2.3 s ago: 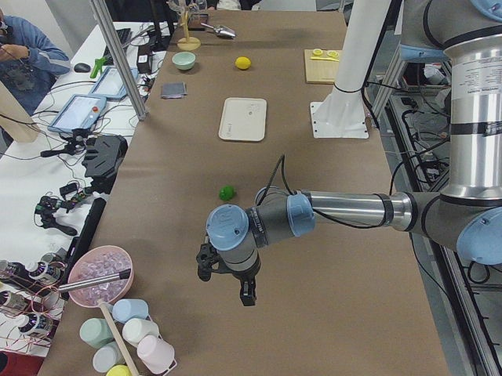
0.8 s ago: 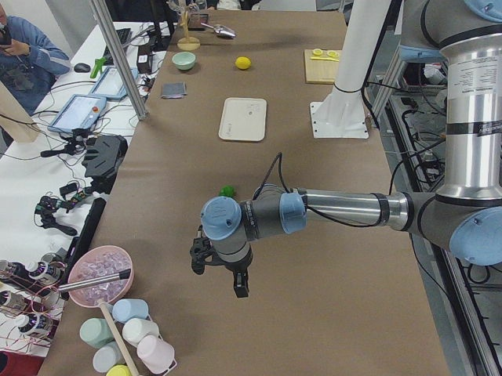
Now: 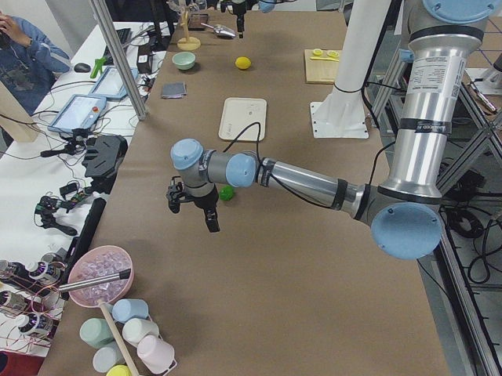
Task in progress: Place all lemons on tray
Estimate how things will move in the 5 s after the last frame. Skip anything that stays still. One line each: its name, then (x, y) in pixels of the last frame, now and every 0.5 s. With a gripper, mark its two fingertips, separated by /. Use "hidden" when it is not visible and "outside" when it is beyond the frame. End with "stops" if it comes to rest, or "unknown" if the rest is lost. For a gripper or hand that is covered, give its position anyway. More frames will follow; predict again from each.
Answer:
yellow lemon: (243, 63) (243, 63) (243, 63) (243, 63) (243, 63) (241, 66) (238, 71) (238, 82) (242, 101) (243, 103) (243, 105)
green lime: (227, 193) (227, 193) (227, 193) (227, 193) (227, 193) (222, 191) (216, 188) (207, 185) (195, 179) (195, 164) (199, 149)
robot's left gripper: (217, 231)/(214, 209) (211, 199)/(207, 182) (214, 194)/(209, 179) (223, 197)/(216, 182) (230, 200)/(223, 185) (232, 197)/(227, 187) (228, 194)/(223, 186) (210, 190)/(207, 181) (199, 183)/(196, 173) (196, 168)/(195, 158) (204, 152)/(203, 142)
robot's right gripper: (241, 39)/(243, 33) (244, 52)/(244, 45) (244, 60)/(245, 53) (244, 65)/(245, 57) (245, 67)/(245, 59) (244, 68)/(245, 62) (239, 67)/(239, 62) (238, 89)/(239, 83) (242, 108)/(244, 102) (243, 109)/(246, 101) (232, 76)/(237, 68)

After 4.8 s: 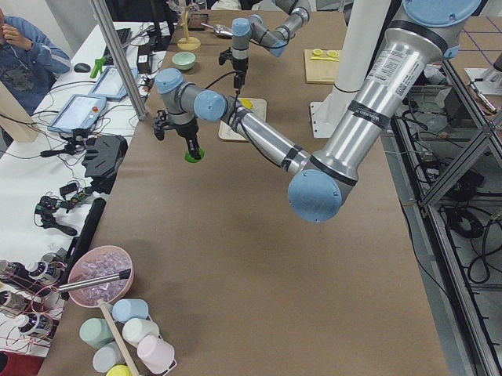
green lime: (195, 155) (206, 137) (212, 127) (218, 118) (224, 121) (230, 124) (235, 126) hidden hidden (235, 126) (235, 126)
robot's left gripper: (199, 159)/(198, 150) (211, 139)/(209, 131) (218, 125)/(217, 117) (221, 122)/(220, 114) (230, 123)/(228, 116) (237, 128)/(235, 121) (238, 129)/(236, 118) (230, 146)/(229, 132) (224, 187)/(226, 171) (226, 223)/(227, 203) (235, 261)/(235, 238)
robot's right gripper: (237, 94)/(241, 85) (231, 37)/(235, 30) (238, 9)/(240, 1) (245, 10)/(246, 2) stops

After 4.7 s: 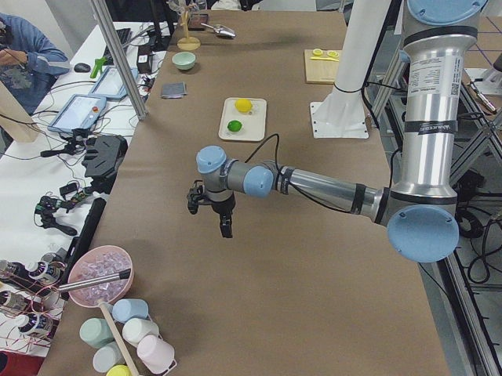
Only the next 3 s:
robot's left gripper: (229, 237)/(230, 216) (238, 273)/(238, 248) (248, 280)/(245, 253) (256, 282)/(250, 255) (255, 298)/(251, 268) (253, 299)/(248, 269) (251, 298)/(247, 269)

